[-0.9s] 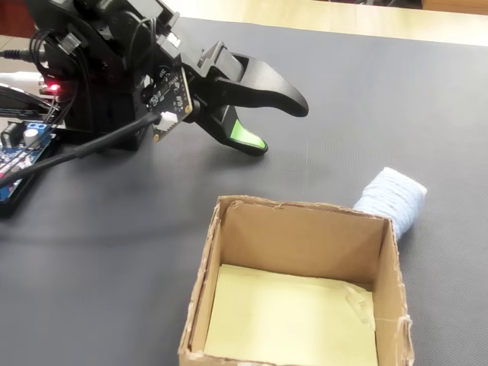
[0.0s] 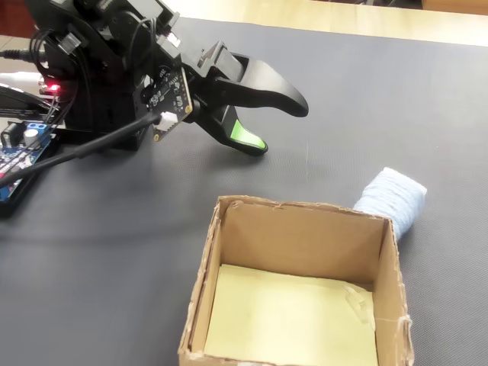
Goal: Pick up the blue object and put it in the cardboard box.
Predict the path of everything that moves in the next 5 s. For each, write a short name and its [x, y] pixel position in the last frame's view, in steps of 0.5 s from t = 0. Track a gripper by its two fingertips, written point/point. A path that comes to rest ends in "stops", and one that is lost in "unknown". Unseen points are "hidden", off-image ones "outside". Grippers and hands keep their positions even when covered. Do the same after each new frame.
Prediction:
light blue yarn spool: [388, 207] [388, 207] [388, 207] [388, 207] [388, 207] [388, 207] [388, 207] [388, 208] [394, 216] [404, 230] [404, 142]
black gripper with green pad: [265, 149]/[305, 113] [265, 149]/[305, 113] [265, 149]/[305, 113] [274, 150]/[315, 117] [289, 152]/[333, 123] [304, 153]/[350, 129] [324, 171]/[375, 155] [347, 199]/[406, 193] [365, 216]/[423, 217] [380, 226]/[432, 231] [367, 147]/[435, 129]

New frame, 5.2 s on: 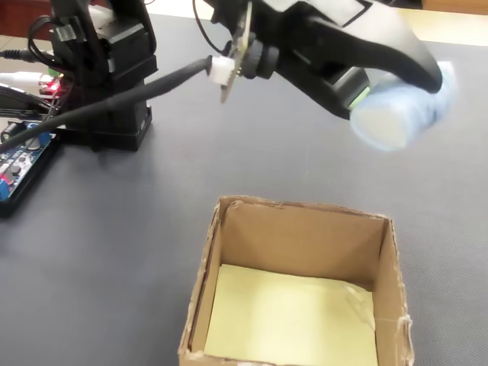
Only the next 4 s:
light blue yarn spool: [404, 106] [370, 191] [335, 277] [308, 345] stops
black gripper with green pad: [361, 116]/[435, 88] [344, 147]/[405, 119] [327, 179]/[374, 149] [315, 196]/[352, 164] [322, 154]/[359, 112] [329, 111]/[367, 61] [313, 115]/[351, 66] [291, 129]/[330, 86] [270, 144]/[309, 107]

